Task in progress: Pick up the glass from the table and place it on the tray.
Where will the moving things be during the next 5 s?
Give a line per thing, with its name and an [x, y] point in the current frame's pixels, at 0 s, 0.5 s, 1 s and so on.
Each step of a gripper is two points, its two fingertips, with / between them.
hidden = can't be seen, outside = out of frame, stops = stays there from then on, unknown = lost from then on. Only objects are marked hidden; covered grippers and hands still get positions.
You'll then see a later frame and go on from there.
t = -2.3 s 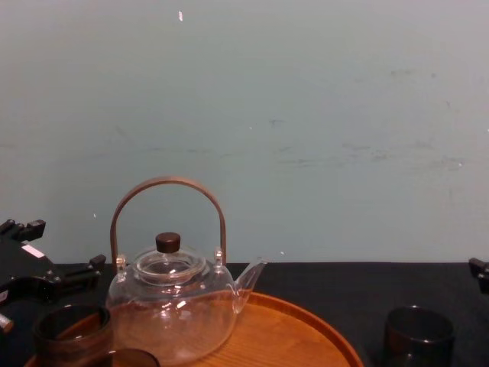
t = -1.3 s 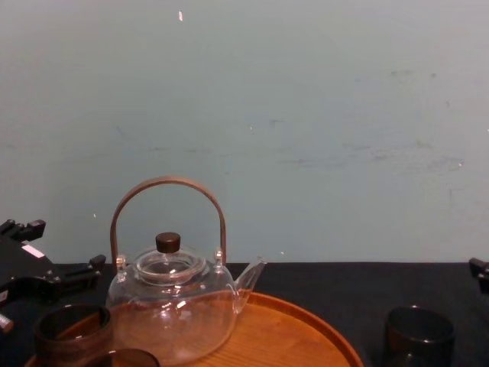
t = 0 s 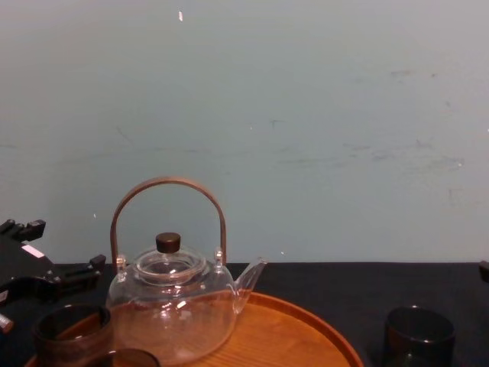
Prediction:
smoky glass cup: hidden hidden hidden hidden hidden hidden hidden hidden hidden [450, 365] [414, 362]
right gripper: [481, 269]/[487, 237] outside [484, 346]/[487, 304] outside outside outside outside outside outside outside outside

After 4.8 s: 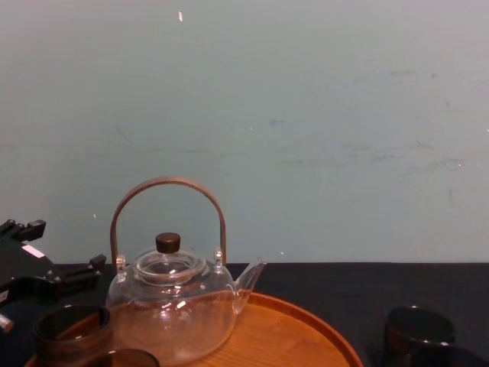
smoky glass cup: [450, 363] [360, 359] [294, 355] [272, 359] [270, 361] [268, 362] stops
right gripper: outside [336, 365]/[371, 362] [269, 365]/[303, 352] [251, 365]/[286, 359] [257, 358]/[299, 330] [264, 349]/[312, 301] [309, 347]/[358, 292] [411, 358]/[451, 314] [454, 361]/[487, 322] [438, 361]/[482, 327] [417, 361]/[467, 329]

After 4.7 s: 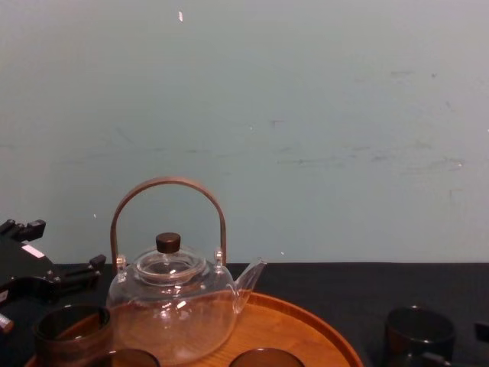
smoky glass cup: [419, 343] [419, 343] [419, 343] [419, 343] [419, 343] [419, 343] [419, 343] [418, 343] [416, 335] [378, 299] [338, 300]
right gripper: [426, 362]/[477, 330] [411, 359]/[461, 328] [396, 356]/[445, 326] [389, 351]/[438, 322] [387, 349]/[434, 321] [386, 348]/[432, 321] [386, 348]/[431, 321] [386, 347]/[431, 320] [384, 336]/[429, 310] [345, 298]/[392, 270] [305, 302]/[351, 268]

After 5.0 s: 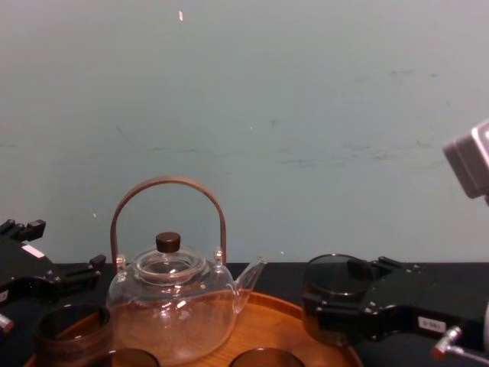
smoky glass cup: [338, 300] [321, 300] [307, 302] [306, 308] [305, 313] [304, 320] [302, 327] [301, 334] stops
right gripper: [305, 302]/[351, 268] [288, 303]/[333, 270] [275, 305]/[319, 272] [274, 311]/[318, 278] [273, 316]/[317, 284] [277, 305]/[322, 272] [285, 281]/[331, 248] [292, 257]/[340, 223] [350, 265]/[397, 231] [409, 274]/[455, 240] [444, 279]/[487, 245]

